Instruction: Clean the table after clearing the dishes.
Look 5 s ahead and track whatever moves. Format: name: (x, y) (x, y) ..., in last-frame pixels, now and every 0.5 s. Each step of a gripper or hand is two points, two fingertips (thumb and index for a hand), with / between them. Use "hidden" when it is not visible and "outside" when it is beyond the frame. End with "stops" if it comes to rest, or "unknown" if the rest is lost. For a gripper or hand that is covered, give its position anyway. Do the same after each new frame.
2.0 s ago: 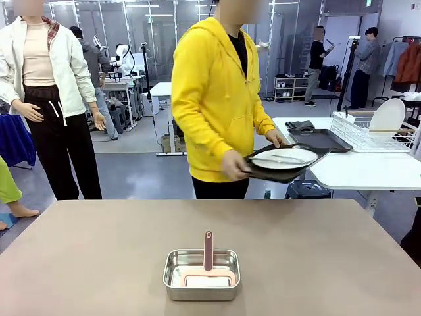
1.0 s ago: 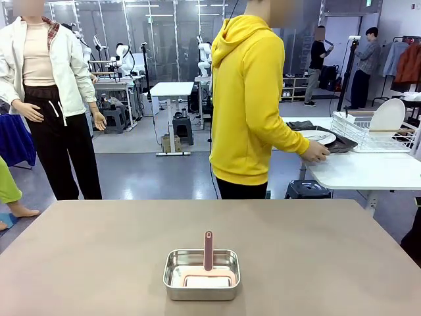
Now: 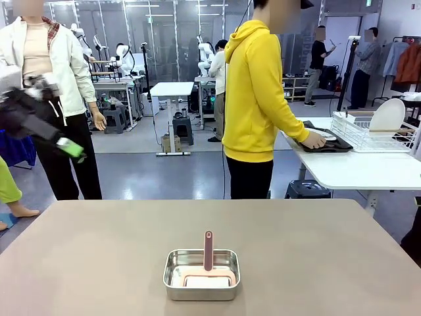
metal knife: (314, 136) (316, 138) (317, 138) (317, 138) (317, 138) (317, 134) (322, 107) (318, 107) (317, 101) (314, 100) (321, 99)
dark gray dish cloth: (300, 125) (300, 125) (300, 125) (300, 125) (299, 124) (299, 121) (321, 111) (312, 113) (311, 105) (315, 103) (311, 104)
human hand on the left: (326, 140)/(323, 145) (326, 140)/(322, 147) (305, 152)/(302, 158) (318, 134)/(314, 138) (318, 135)/(315, 140) (322, 131)/(318, 137) (324, 109)/(321, 115) (316, 109)/(314, 115) (317, 103)/(315, 108) (312, 101)/(312, 107) (321, 102)/(321, 108)
human hand on the right: outside outside (291, 124)/(295, 122) (287, 122)/(292, 124) (289, 122)/(294, 124) outside (309, 101)/(315, 99) (305, 104)/(311, 103) (301, 98)/(307, 97) (303, 96)/(310, 96) (307, 95)/(315, 93)
robot's left gripper: (71, 153)/(74, 159) (145, 181)/(149, 172) (155, 186)/(157, 175) (166, 187)/(168, 177) (201, 195)/(198, 189) (208, 214)/(206, 210) (205, 229)/(205, 224) (209, 239)/(209, 236) (212, 249)/(211, 248) (210, 251)/(209, 250) (211, 247)/(210, 247)

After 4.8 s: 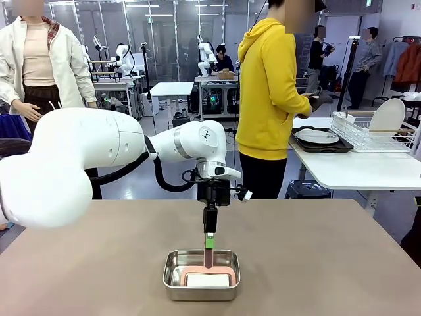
pink lint roller: (209, 266) (208, 259) (180, 247) (144, 235) (124, 228) (136, 222) (146, 221) (143, 231) (127, 232) (91, 232) (55, 231)
metal knife: (311, 99) (336, 98) (341, 103) (341, 111) (341, 115) stops
metal fork: (316, 136) (316, 136) (316, 136) (316, 136) (316, 136) (319, 119) (316, 102) (312, 103) (312, 99) (315, 96) (335, 96)
dark gray dish cloth: (314, 104) (305, 105) hidden hidden hidden hidden (312, 111) (312, 109) (312, 103) (307, 98) (300, 104)
human hand on the left: (310, 107)/(309, 112) (338, 95)/(338, 101) (336, 106)/(334, 112) (327, 123)/(322, 128) (320, 134)/(312, 138) (321, 118)/(318, 123) (314, 104)/(312, 109) (307, 105)/(306, 110) (310, 99)/(309, 104) (314, 97)/(313, 102) (337, 94)/(336, 100)
robot's left gripper: (211, 249)/(210, 249) (210, 243)/(209, 243) (195, 203)/(193, 204) (133, 192)/(130, 195) (111, 212)/(107, 215) (116, 211)/(112, 214) (135, 208)/(130, 212) (131, 219)/(127, 224) (118, 222)/(114, 226) (79, 221)/(75, 225) (42, 219)/(38, 222)

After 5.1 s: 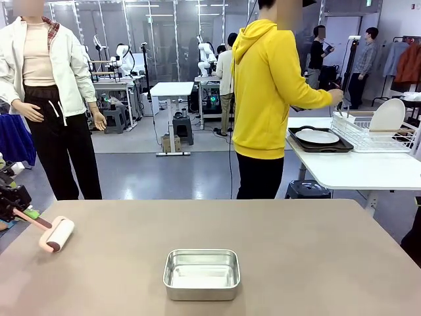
pink lint roller: (49, 230) (45, 214) (43, 209) (43, 212) (48, 207) (72, 185) (106, 184) (139, 204) (154, 215) (180, 236) (195, 241)
white plate: (317, 136) (317, 136) (317, 136) (317, 135) (316, 131) (325, 126) (327, 122) (323, 121) (338, 113) (380, 96) (379, 109)
metal fork: (340, 96) (344, 107) (347, 116) stops
dark gray dish cloth: (299, 105) (299, 111) (297, 115) hidden (308, 113) (309, 114) (311, 115) (317, 114) (317, 112) (301, 117) (298, 118)
human hand on the left: (342, 93)/(342, 99) (345, 103)/(345, 108) (338, 119)/(336, 124) (326, 137)/(323, 142) (322, 129)/(320, 134) (324, 125)/(321, 130) (323, 120)/(321, 126) (320, 116)/(318, 123) (338, 108)/(337, 115) (383, 92)/(383, 99) (381, 101)/(380, 109)
robot's left gripper: (37, 218)/(32, 222) (29, 201)/(24, 204) (29, 197)/(25, 201) (30, 198)/(25, 201) (30, 197)/(26, 201) (51, 163)/(48, 164) (94, 153)/(94, 151) (147, 193)/(150, 188) (141, 188)/(143, 183) (176, 214)/(177, 209) (204, 224)/(204, 220)

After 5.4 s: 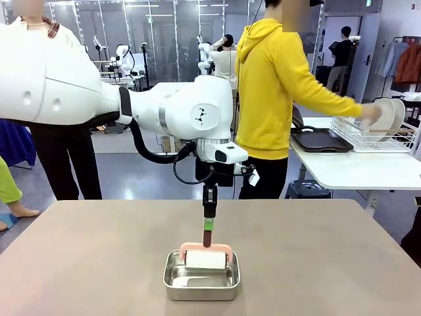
pink lint roller: (207, 246) (204, 251) (203, 254) (203, 263) (203, 269) stops
dark gray dish cloth: (295, 118) (301, 121) stops
human hand on the left: (380, 109)/(378, 117) (301, 146)/(303, 151) (274, 161)/(279, 164) (276, 162)/(283, 164) (269, 164)/(275, 166) (246, 167)/(251, 170) (208, 172)/(209, 177) (172, 177)/(170, 183) (172, 181)/(170, 188) (172, 185)/(169, 192) (171, 189)/(168, 197)
human hand on the right: outside (295, 122)/(299, 119) outside outside outside (270, 151)/(272, 156) (260, 159)/(263, 164) (247, 171)/(250, 176) (245, 179)/(247, 184) (242, 187)/(244, 192) (240, 193)/(242, 199)
robot's left gripper: (209, 228)/(210, 224) (205, 234)/(206, 228) (202, 230)/(202, 217) (200, 227)/(201, 212) (201, 227)/(202, 212) (202, 226)/(203, 212) (180, 184)/(175, 186) (119, 162)/(115, 179) (37, 174)/(36, 195) outside outside

